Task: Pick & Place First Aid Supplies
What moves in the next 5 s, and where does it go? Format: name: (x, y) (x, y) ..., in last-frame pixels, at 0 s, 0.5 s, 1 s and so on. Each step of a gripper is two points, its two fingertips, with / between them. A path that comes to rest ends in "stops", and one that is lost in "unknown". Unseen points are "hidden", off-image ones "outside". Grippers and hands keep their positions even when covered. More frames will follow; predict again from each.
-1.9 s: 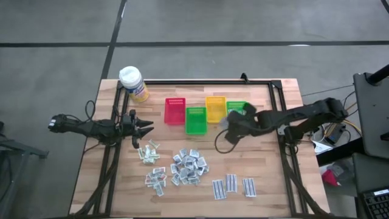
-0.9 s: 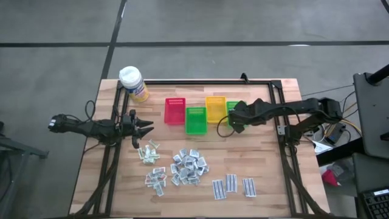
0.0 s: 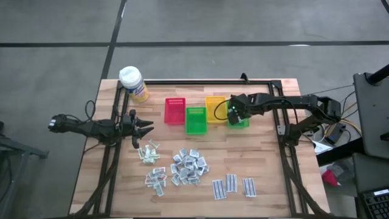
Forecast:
robot's right gripper: (240, 113)/(240, 113) (240, 114)/(240, 114) (239, 114)/(239, 113) (237, 114)/(240, 112) (235, 111)/(239, 110) (230, 103)/(232, 102) (225, 99)/(227, 97) (225, 114)/(227, 112) (227, 137)/(228, 134) (231, 157)/(232, 152) (229, 173)/(229, 167)

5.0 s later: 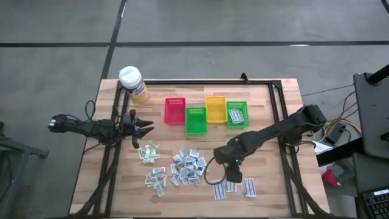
silver striped packet strip: (232, 183) (232, 183) (232, 183) (232, 183) (232, 183) hidden hidden hidden hidden (238, 159) (235, 138)
robot's right gripper: (229, 173)/(229, 167) (229, 176)/(229, 170) (229, 175)/(228, 169) (232, 179)/(231, 172) (230, 178)/(229, 171) (229, 176)/(229, 171) (230, 172)/(230, 171) (232, 169)/(232, 169) (233, 163)/(233, 163) (236, 156)/(236, 156) (233, 128)/(233, 128)

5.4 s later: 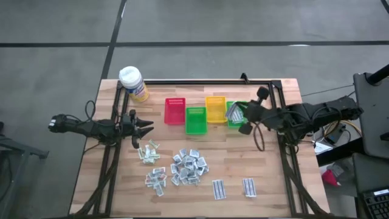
robot's right gripper: (236, 102)/(236, 102) (234, 94)/(234, 94) (234, 94)/(234, 94) (236, 102)/(236, 102) (238, 108)/(238, 108) (236, 109)/(236, 109) (233, 109)/(233, 109) (234, 109)/(234, 109) (236, 111)/(236, 109) (235, 109)/(235, 104) (239, 105)/(239, 99)

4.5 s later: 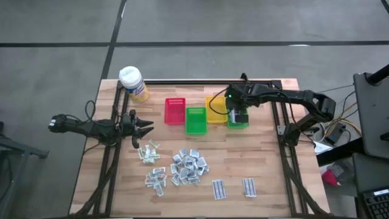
robot's right gripper: (235, 109)/(235, 104) (239, 105)/(239, 99) (245, 117)/(245, 112) (250, 134)/(250, 129) (249, 145)/(248, 141) (252, 168)/(250, 164) (251, 182)/(248, 175) (253, 182)/(250, 174) (249, 184)/(247, 176) (246, 182)/(245, 175) (245, 180)/(245, 173)

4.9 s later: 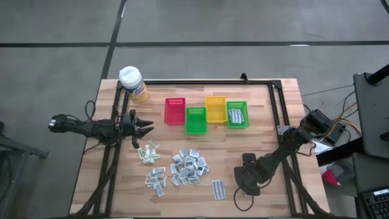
robot's right gripper: (245, 180)/(244, 173) (247, 169)/(247, 162) (247, 167)/(247, 159) (249, 165)/(249, 158) (250, 165)/(250, 157) (251, 166)/(251, 159) (251, 167)/(251, 160) (253, 167)/(253, 159) (253, 168)/(253, 163) (252, 166)/(252, 165) (250, 164)/(250, 163)

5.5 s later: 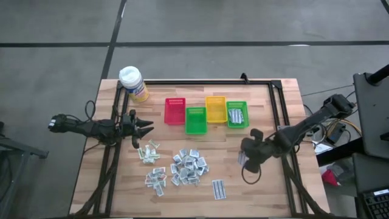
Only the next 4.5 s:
silver striped packet strip: (244, 159) (236, 127) (238, 109) (237, 112) stops
robot's right gripper: (241, 152)/(241, 152) (234, 119)/(234, 119) (239, 103)/(239, 103) (235, 109)/(235, 109) (236, 110)/(236, 110) (236, 111)/(236, 108) (234, 110)/(234, 106) (230, 136)/(229, 132) (228, 167)/(226, 163) (222, 177)/(219, 171)

